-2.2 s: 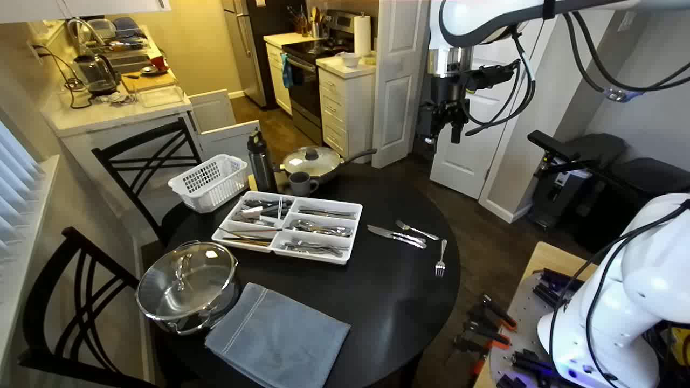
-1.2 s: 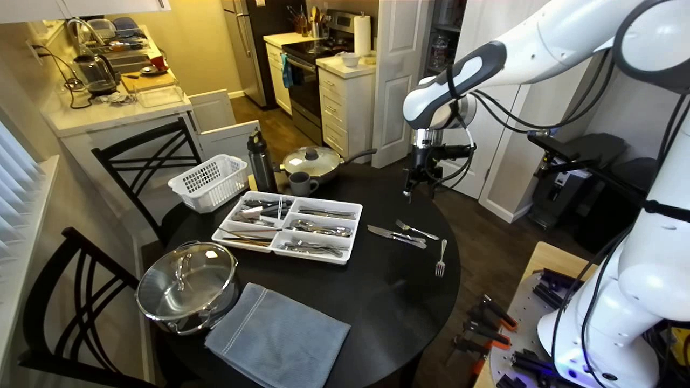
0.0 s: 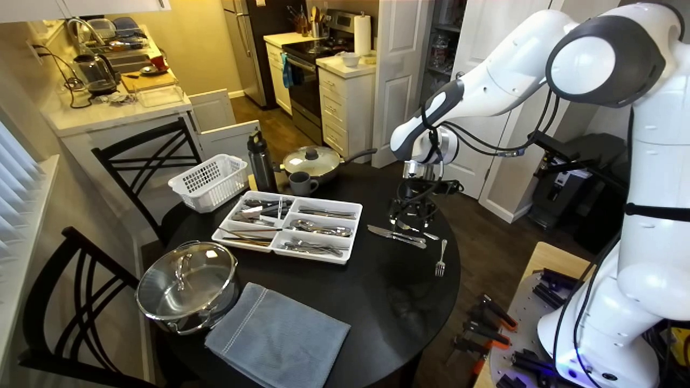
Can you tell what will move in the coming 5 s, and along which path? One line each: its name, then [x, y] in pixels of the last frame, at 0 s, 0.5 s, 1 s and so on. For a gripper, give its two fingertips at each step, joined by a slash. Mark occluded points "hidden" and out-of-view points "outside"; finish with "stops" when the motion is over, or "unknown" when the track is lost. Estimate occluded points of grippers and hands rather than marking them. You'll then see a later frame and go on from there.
silver fork: [441, 259] [441, 259] [441, 259] [441, 259] [441, 259] [441, 259] [441, 259] [436, 257] [415, 261] [388, 267] [375, 269]
gripper: [420, 234]/[395, 232] [426, 255]/[400, 253] [424, 258]/[398, 259] [433, 261]/[406, 256] [447, 258]/[420, 251] [453, 260]/[426, 256] [452, 269]/[427, 267] [440, 265]/[428, 263] [426, 265]/[417, 264] [388, 264]/[380, 263] [382, 253]/[374, 253]

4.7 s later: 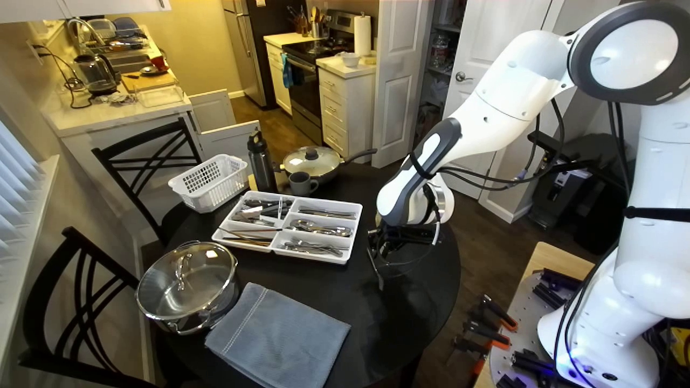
silver fork: [375, 269] [375, 269] [375, 268] [375, 267] [372, 266] [370, 265] [367, 254] [365, 242] [359, 232] [348, 241] [346, 243]
gripper: [382, 258]/[374, 257] [384, 252]/[374, 252] [384, 257]/[362, 260] [386, 266]/[367, 272] [378, 267]/[370, 270] [374, 268]/[372, 269] [378, 264]/[376, 264] [376, 238]/[375, 238] [359, 229]/[358, 230] [346, 239]/[345, 240] [347, 244]/[347, 246]

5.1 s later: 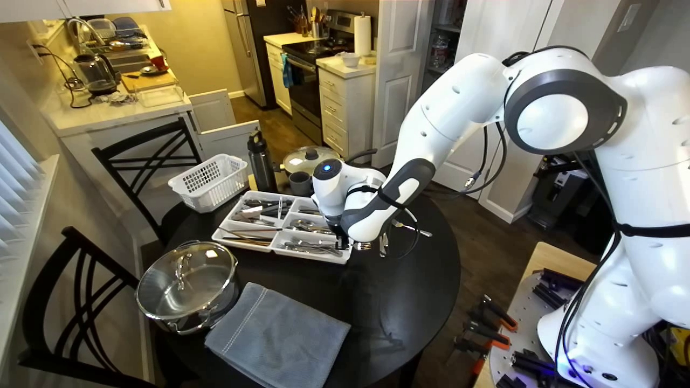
silver fork: [345, 244] [340, 240] [349, 240] [340, 233] [332, 239] [323, 244] [316, 249] stops
gripper: [346, 244]/[346, 245] [342, 240]/[341, 241] [350, 240]/[350, 241] [338, 229]/[338, 230] [325, 229]/[324, 231] [324, 232]/[323, 236] [322, 226]/[317, 240] [348, 220]/[334, 235] [384, 241]/[364, 249] [402, 243]/[380, 249] [404, 248]/[382, 254]

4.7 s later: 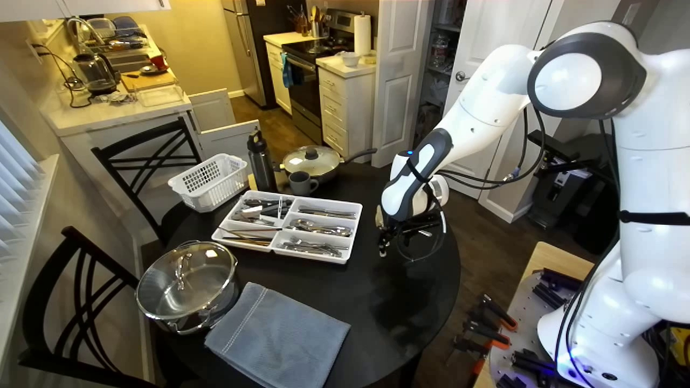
silver table knife: [381, 235] [381, 235] [381, 235] [379, 234] [378, 234] [373, 229] stops
gripper: [405, 246]/[383, 252] [403, 249]/[380, 255] [396, 247]/[373, 252] [386, 250]/[372, 252] [379, 249]/[374, 250] [368, 250]/[363, 249] [375, 242]/[370, 240] [379, 237]/[374, 236] [381, 213]/[376, 214] [375, 208]/[370, 209] [368, 218]/[355, 221]

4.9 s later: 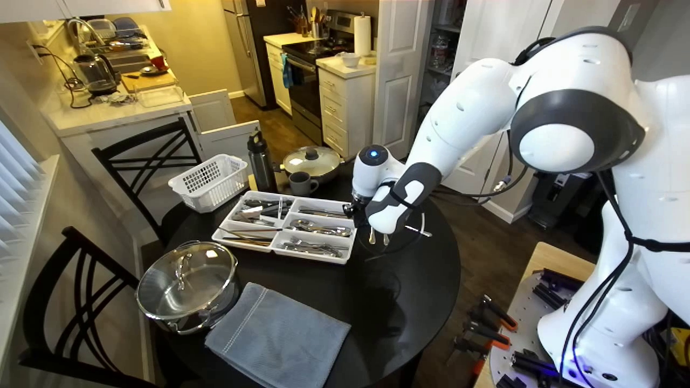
silver fork: [410, 227] [410, 227] [410, 227] [410, 227] [410, 227] [410, 227] [410, 227] [410, 227] [411, 227] [419, 227] [427, 227]
silver table knife: [383, 225] [383, 225] [383, 225] [383, 225] [383, 225] [383, 225] [383, 225] [383, 225] [384, 225] [398, 222] [399, 222]
gripper: [368, 217]/[355, 219] [376, 232]/[354, 235] [392, 239]/[369, 240] [403, 238]/[381, 241] [406, 238]/[383, 241] [405, 238]/[383, 241] [399, 239]/[383, 242] [392, 239]/[386, 240] [386, 242]/[381, 243] [403, 239]/[397, 238] [399, 228]/[394, 228]

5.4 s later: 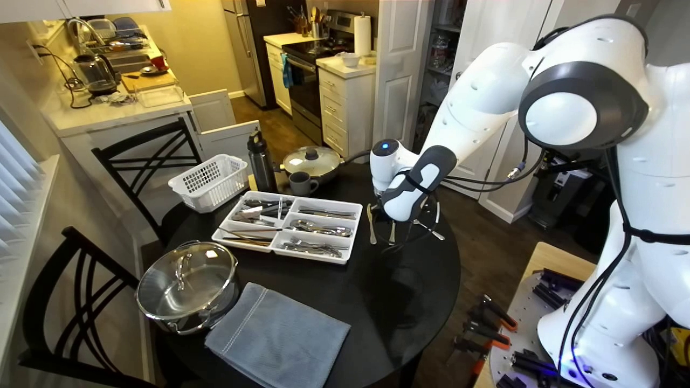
gripper: [394, 221]/[388, 222] [389, 221]/[378, 222] [391, 230]/[369, 229] [395, 236]/[372, 234] [403, 241]/[380, 240] [407, 244]/[385, 243] [402, 246]/[390, 246] [400, 245]/[391, 245] [406, 244]/[386, 244] [410, 237]/[387, 237] [403, 239]/[391, 239]

